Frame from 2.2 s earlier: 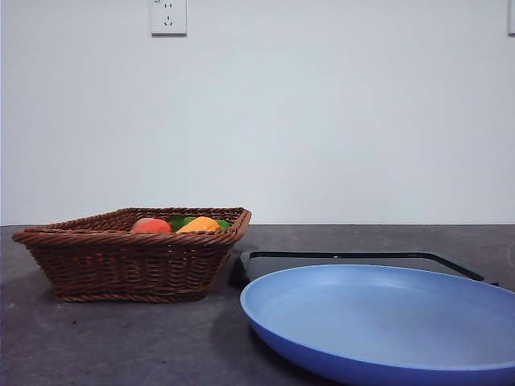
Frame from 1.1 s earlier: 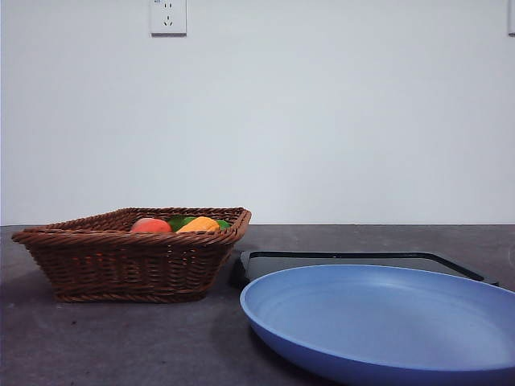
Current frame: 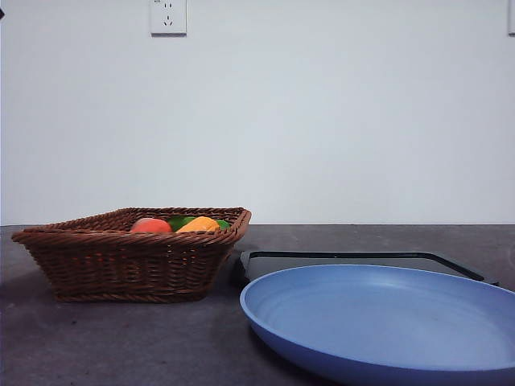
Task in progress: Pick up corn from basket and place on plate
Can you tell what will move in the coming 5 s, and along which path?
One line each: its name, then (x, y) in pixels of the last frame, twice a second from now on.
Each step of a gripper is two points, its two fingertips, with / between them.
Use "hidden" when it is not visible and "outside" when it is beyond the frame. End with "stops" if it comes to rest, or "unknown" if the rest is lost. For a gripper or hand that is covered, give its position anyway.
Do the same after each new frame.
orange corn cob: (193, 232) (193, 232) (193, 232) (193, 232) (193, 232) (193, 232) (193, 232) (189, 228) (189, 160) (271, 96) (307, 165)
blue plate: (399, 323) (399, 323) (399, 323) (401, 319) (425, 252) (451, 163) (451, 160) (451, 161) (431, 175) (356, 203) (352, 201)
left gripper: outside outside outside outside (67, 130)/(116, 84) (155, 199)/(203, 179) (163, 244)/(214, 234) (165, 241)/(201, 235) (169, 169)/(208, 166) (263, 124)/(294, 90) (291, 183)/(331, 161)
right gripper: outside (486, 158)/(513, 175) (460, 276)/(494, 297) (477, 301)/(487, 308) (508, 217)/(513, 225) outside outside outside outside (440, 205)/(449, 211) (435, 201)/(445, 208)

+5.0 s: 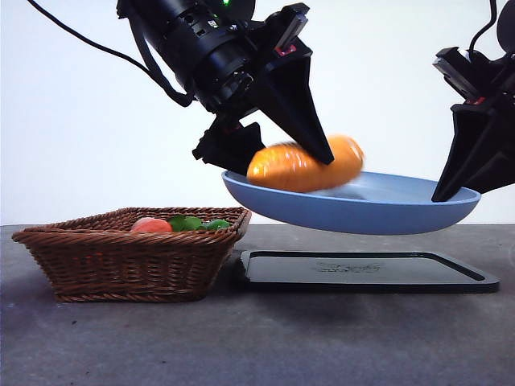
orange corn cob: (306, 165) (332, 180) (345, 211) (356, 248) stops
blue plate: (352, 201) (354, 202) (357, 224) (357, 254) stops
left gripper: (291, 183)/(331, 162) (283, 162)/(327, 131) (283, 94)/(318, 51) (278, 44)/(310, 1) (276, 45)/(308, 0) (256, 53)/(290, 3) (232, 60)/(254, 30) (229, 53)/(236, 47) (230, 54)/(237, 47) outside outside
right gripper: (435, 201)/(445, 207) (437, 204)/(447, 211) (432, 226)/(441, 232) (425, 256)/(432, 262) (414, 240)/(440, 261) (428, 101)/(456, 123) (415, 97)/(437, 114) (401, 149)/(412, 155) stops

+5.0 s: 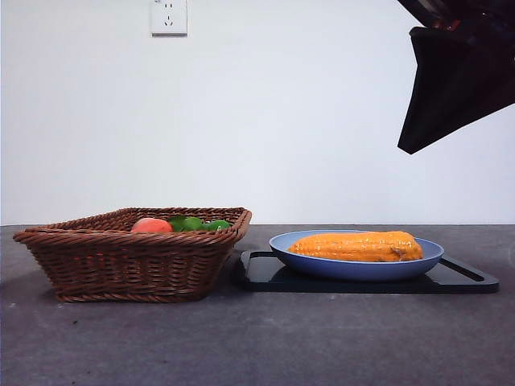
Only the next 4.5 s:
right gripper: (400, 147)/(411, 154) (400, 147)/(411, 154) (400, 147)/(411, 154) (406, 128)/(416, 134) (432, 40)/(439, 45) outside outside outside outside outside

